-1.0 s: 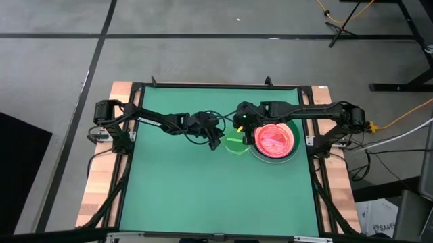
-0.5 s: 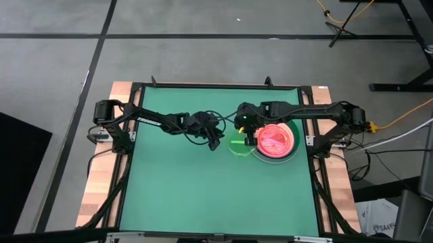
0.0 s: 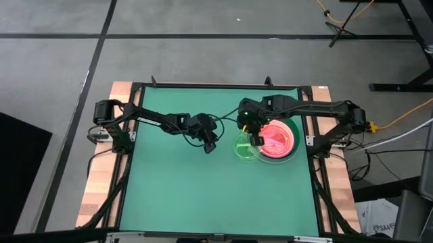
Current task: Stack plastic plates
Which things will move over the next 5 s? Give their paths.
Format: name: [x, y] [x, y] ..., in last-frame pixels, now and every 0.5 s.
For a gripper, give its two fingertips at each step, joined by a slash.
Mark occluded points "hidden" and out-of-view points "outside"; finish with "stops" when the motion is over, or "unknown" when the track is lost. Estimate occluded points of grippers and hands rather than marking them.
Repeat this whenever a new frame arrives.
translucent green plastic plate: [246, 146] [262, 142] [274, 139] [277, 139] [275, 139] stops
robot's left gripper: [218, 137]/[219, 140] [218, 137]/[219, 140] [218, 137]/[219, 140] [218, 136]/[219, 139] [217, 135]/[219, 138] [218, 135]/[219, 138] [218, 137]/[219, 140] [217, 131]/[218, 135] [207, 127]/[207, 131] [190, 123]/[190, 127] [163, 115]/[162, 120]
robot's right gripper: [244, 131]/[244, 131] [257, 127]/[257, 127] [269, 121]/[269, 121] [271, 124]/[271, 124] [268, 124]/[268, 124] [266, 124]/[266, 121] [266, 124]/[266, 122] [259, 129]/[259, 129] [252, 135]/[252, 135] [261, 127]/[261, 127] [284, 114]/[284, 114]

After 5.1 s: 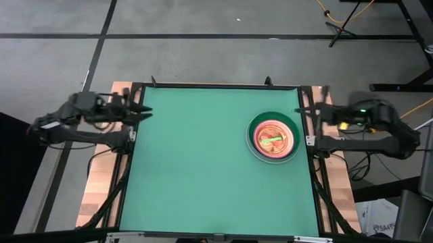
robot's left gripper: [156, 111]/[156, 116] [148, 115]/[148, 119] [161, 123]/[161, 128] [168, 126]/[168, 131] [170, 128]/[170, 132] [172, 130]/[171, 134] stops
robot's right gripper: [291, 110]/[291, 110] [314, 111]/[314, 111] [295, 118]/[295, 118] [287, 121]/[287, 121] [276, 126]/[276, 126] [273, 126]/[273, 126] [272, 125]/[272, 125] [272, 129]/[272, 129] stops

